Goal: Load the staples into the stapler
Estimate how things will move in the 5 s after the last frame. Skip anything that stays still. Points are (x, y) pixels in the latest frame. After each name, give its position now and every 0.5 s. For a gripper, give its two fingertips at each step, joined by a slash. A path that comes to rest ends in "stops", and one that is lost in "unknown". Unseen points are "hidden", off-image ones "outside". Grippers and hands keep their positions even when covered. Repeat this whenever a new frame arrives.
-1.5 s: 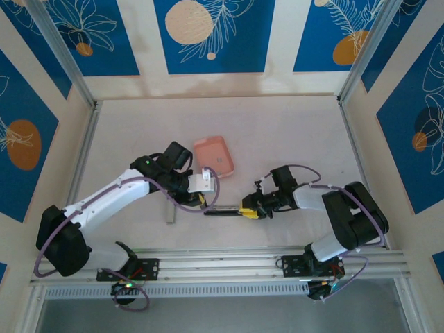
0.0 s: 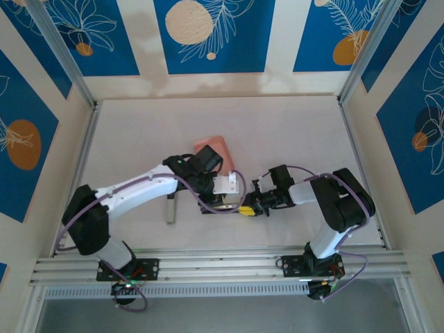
robot's left gripper: (223, 196)/(223, 202) (239, 199)/(240, 205) (243, 200)/(244, 206) (246, 200)/(247, 208) (231, 190)/(234, 204) (226, 194)/(230, 207) (223, 183)/(230, 198) (150, 134)/(177, 143) (126, 155)/(153, 157) (124, 164)/(150, 163) (127, 167)/(152, 166)
robot's right gripper: (237, 207)/(239, 210) (238, 207)/(239, 209) (252, 201)/(256, 206) (256, 203)/(262, 210) (246, 197)/(252, 203) (242, 203)/(246, 206) (238, 195)/(247, 201) (270, 141)/(289, 148) (293, 141)/(315, 146) (299, 151)/(321, 155) (297, 154)/(318, 159)

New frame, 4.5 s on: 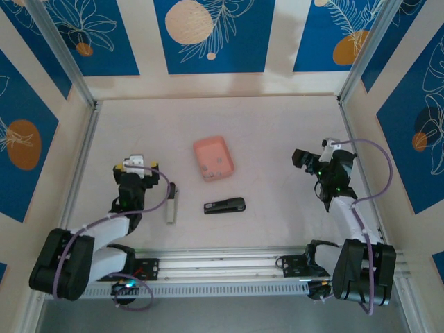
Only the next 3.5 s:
robot's left gripper: (124, 164)/(150, 163) (127, 167)/(152, 166) (128, 161)/(154, 161) (127, 155)/(152, 155) (129, 158)/(153, 159) stops
robot's right gripper: (299, 150)/(321, 155) (297, 154)/(318, 159) (295, 154)/(315, 159) (290, 152)/(310, 156) (279, 155)/(300, 155) (281, 155)/(303, 156) stops

